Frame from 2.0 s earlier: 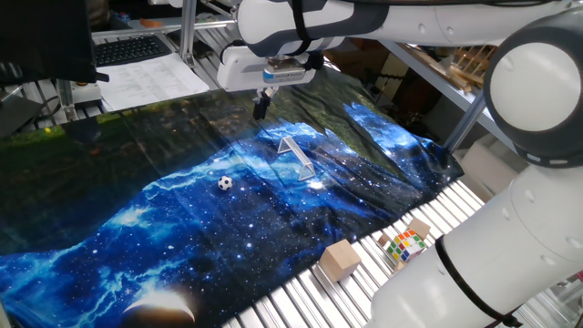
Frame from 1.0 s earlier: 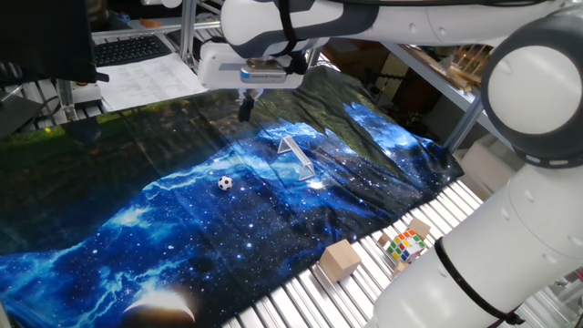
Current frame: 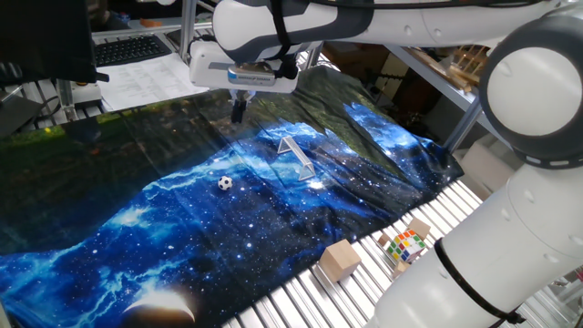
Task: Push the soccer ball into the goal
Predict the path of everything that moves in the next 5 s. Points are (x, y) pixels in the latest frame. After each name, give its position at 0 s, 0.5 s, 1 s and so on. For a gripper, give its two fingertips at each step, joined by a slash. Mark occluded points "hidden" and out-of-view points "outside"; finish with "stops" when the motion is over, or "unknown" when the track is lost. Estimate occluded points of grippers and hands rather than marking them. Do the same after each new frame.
gripper: (236, 122)/(236, 122) (236, 122)/(236, 122) (234, 123)/(234, 123) (226, 131)/(226, 131) (217, 142)/(217, 142) (213, 153)/(213, 153) (213, 163)/(213, 163) (214, 171)/(214, 171) (215, 174)/(215, 174) stops

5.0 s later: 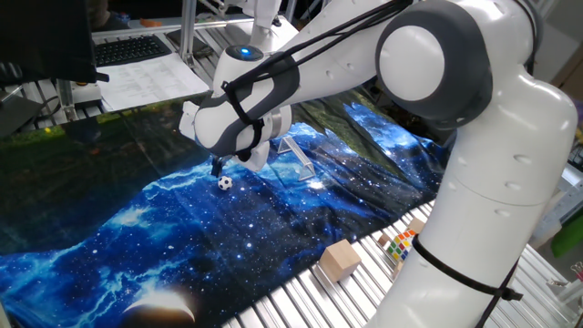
small soccer ball: (225, 183) (225, 183) (225, 183) (225, 183) (225, 183) (225, 183) (225, 183) (225, 183) (227, 182) (233, 180) (240, 177)
gripper: (216, 176)/(216, 176) (215, 176)/(215, 176) (212, 179)/(212, 179) (211, 182)/(211, 182) (211, 183)/(211, 183) (208, 187)/(208, 187) (209, 187)/(209, 187) (209, 187)/(209, 187) (213, 187)/(213, 187) (221, 185)/(221, 185) (230, 185)/(230, 185)

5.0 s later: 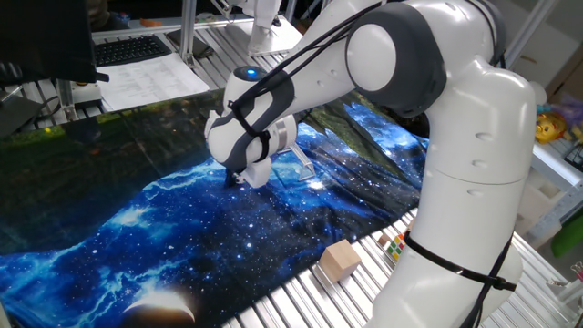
small soccer ball: (240, 177) (250, 172) (250, 172) (251, 172) (251, 172) (251, 171) (251, 171) (251, 170) (247, 169) (241, 168) (235, 167)
gripper: (230, 185)/(230, 185) (238, 182)/(238, 182) (240, 182)/(240, 182) (240, 183)/(240, 183) (240, 183)/(240, 183) (240, 183)/(240, 183) (240, 183)/(240, 183) (242, 181)/(242, 181) (245, 181)/(245, 181) (250, 179)/(250, 179) (252, 180)/(252, 180)

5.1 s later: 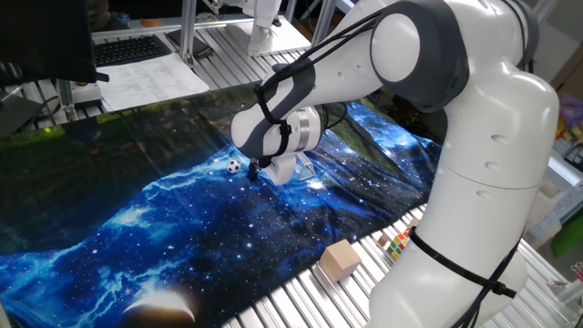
gripper: (251, 180)/(251, 180) (247, 182)/(247, 182) (243, 182)/(243, 182) (242, 182)/(242, 182) (241, 181)/(241, 181) (241, 181)/(241, 181) (241, 181)/(241, 181) (235, 182)/(235, 182) (223, 177)/(223, 177) (218, 171)/(218, 171) (218, 170)/(218, 170)

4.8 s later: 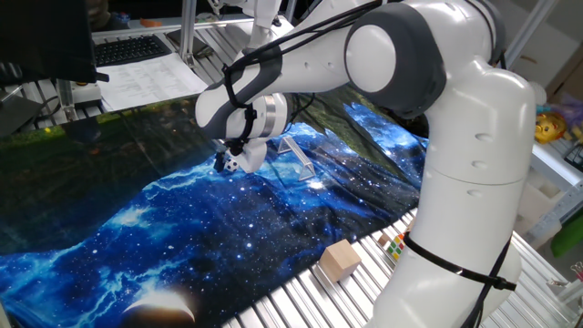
small soccer ball: (231, 165) (231, 165) (234, 164) (236, 163) (237, 162) (236, 162) (237, 162) (242, 164) (246, 171) stops
gripper: (218, 171)/(218, 171) (219, 170)/(219, 170) (222, 169)/(222, 169) (224, 167)/(224, 167) (225, 167)/(225, 167) (221, 161)/(221, 161) (221, 162)/(221, 162) (229, 163)/(229, 163) (235, 167)/(235, 167) (235, 169)/(235, 169) (230, 171)/(230, 171)

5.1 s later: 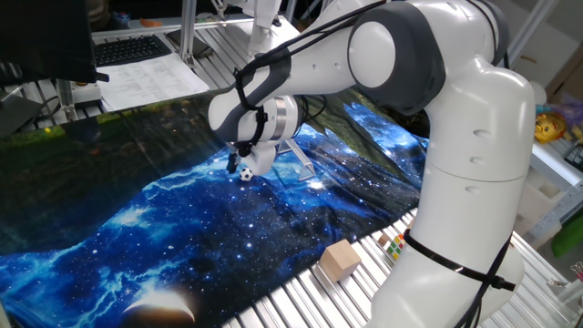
gripper: (231, 172)/(231, 172) (232, 176)/(232, 176) (238, 176)/(238, 176) (242, 176)/(242, 176) (246, 175)/(246, 175) (239, 178)/(239, 178) (235, 183)/(235, 183) (240, 188)/(240, 188) stops

